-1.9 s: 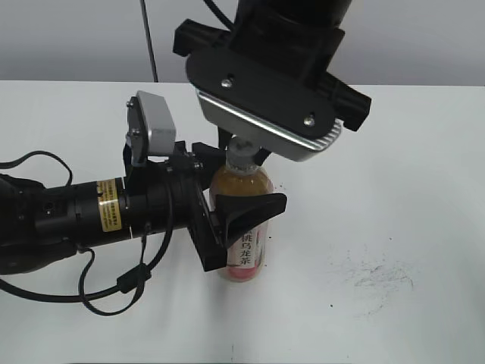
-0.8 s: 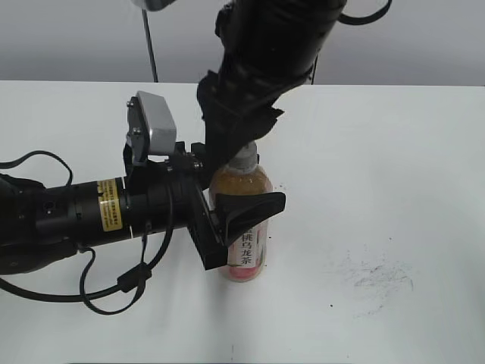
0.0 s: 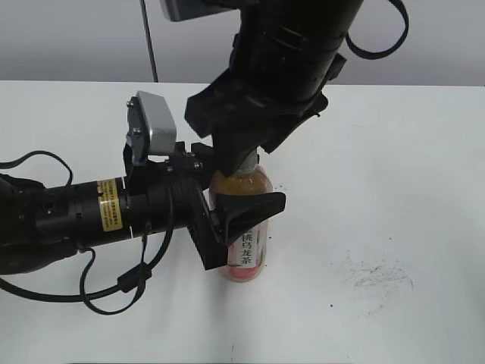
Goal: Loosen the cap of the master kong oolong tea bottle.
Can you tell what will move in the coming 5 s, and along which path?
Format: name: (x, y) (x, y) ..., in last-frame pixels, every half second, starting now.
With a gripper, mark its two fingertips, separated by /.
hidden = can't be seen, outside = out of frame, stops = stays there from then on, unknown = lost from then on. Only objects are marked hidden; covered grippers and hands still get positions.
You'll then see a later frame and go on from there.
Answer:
white bottle cap: (241, 152) (241, 153) (241, 154) (241, 147) (260, 122) (330, 94) hidden hidden (372, 256) stops
robot's left gripper: (266, 169)/(281, 197) (265, 168)/(281, 196) (266, 170)/(281, 198) (267, 170)/(282, 199) (266, 169)/(281, 197) (266, 169)/(281, 197) (266, 169)/(281, 197) (264, 166)/(280, 193) (263, 167)/(281, 196) (261, 164)/(282, 198) (255, 155)/(277, 187)
robot's right gripper: (228, 167)/(260, 148) (235, 168)/(252, 152) (249, 170)/(242, 147) (256, 154)/(228, 142) (258, 137)/(229, 132) (346, 103)/(336, 84) (377, 233)/(384, 221) (371, 263)/(388, 247) (365, 253)/(394, 234) (357, 234)/(387, 216) (356, 230)/(386, 213)

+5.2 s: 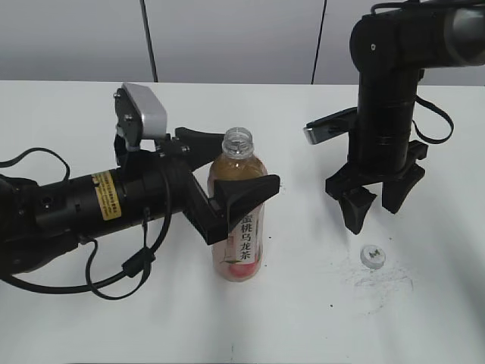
robot's left gripper: (250, 147)/(274, 177) (246, 120)/(272, 150) (237, 79)/(266, 112) (196, 40)/(232, 78) (61, 92)/(109, 102) outside outside stops
robot's right gripper: (356, 230)/(386, 213) (356, 230)/(386, 213) (356, 230)/(386, 213) (356, 230)/(386, 213) (357, 228)/(387, 211) (382, 179)/(423, 165) outside outside stops

